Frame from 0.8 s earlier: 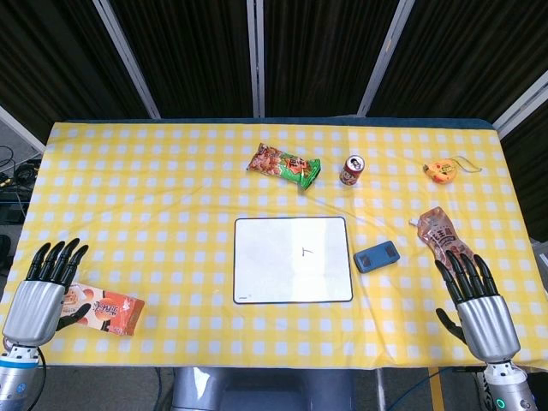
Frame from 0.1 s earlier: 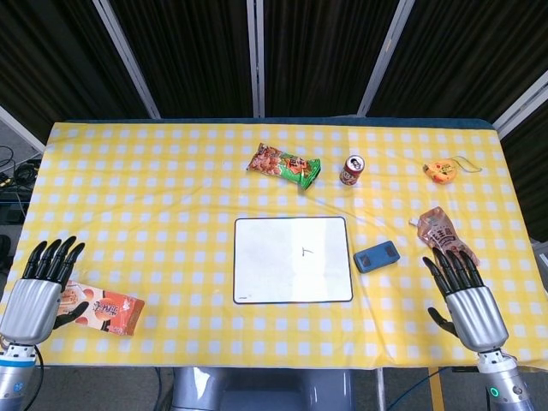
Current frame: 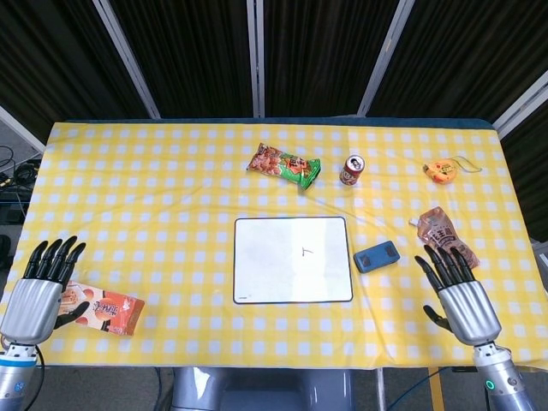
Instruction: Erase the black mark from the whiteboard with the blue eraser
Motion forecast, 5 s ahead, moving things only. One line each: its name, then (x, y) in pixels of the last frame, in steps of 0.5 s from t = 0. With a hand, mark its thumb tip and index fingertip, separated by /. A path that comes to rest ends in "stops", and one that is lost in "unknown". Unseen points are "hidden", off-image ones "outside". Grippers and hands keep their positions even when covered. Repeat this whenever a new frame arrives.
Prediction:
blue eraser: (377, 257) (377, 257) (377, 257) (377, 257) (377, 257) (378, 259) (366, 259) (324, 264) (288, 268) (282, 265) (300, 256)
left robot hand: (89, 302)/(86, 243) (88, 301)/(84, 242) (87, 300)/(84, 241) (87, 299)/(83, 240) (88, 298)/(84, 239) (87, 298)/(84, 239) (87, 297)/(82, 238) (86, 296)/(80, 237) stops
right robot hand: (424, 307)/(415, 256) (399, 293)/(386, 250) (386, 282)/(370, 242) (379, 279)/(363, 243) (376, 275)/(363, 241) (375, 274)/(363, 242) (359, 272)/(355, 241) (319, 278)/(313, 245) (285, 282)/(277, 249) (279, 279)/(270, 247) (296, 270)/(289, 238)

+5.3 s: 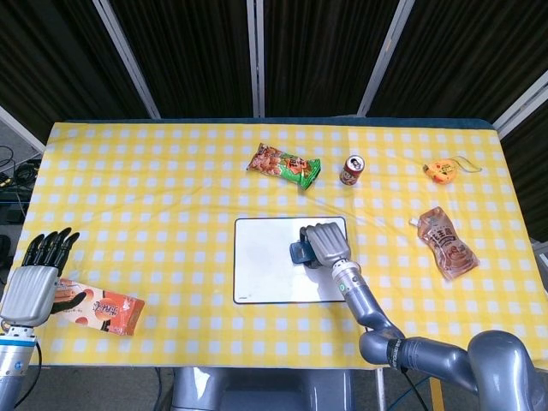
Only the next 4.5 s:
blue eraser: (312, 250) (278, 280) (290, 263) (319, 245) (322, 252) (300, 270) (311, 259) (341, 246) (371, 251) (382, 248)
right robot hand: (307, 264)/(302, 232) (275, 294)/(265, 263) (286, 277)/(278, 246) (313, 259)/(309, 227) (317, 265)/(312, 234) (296, 284)/(289, 252) (307, 273)/(300, 242) (335, 260)/(332, 228) (364, 266)/(362, 232) (375, 265)/(370, 231)

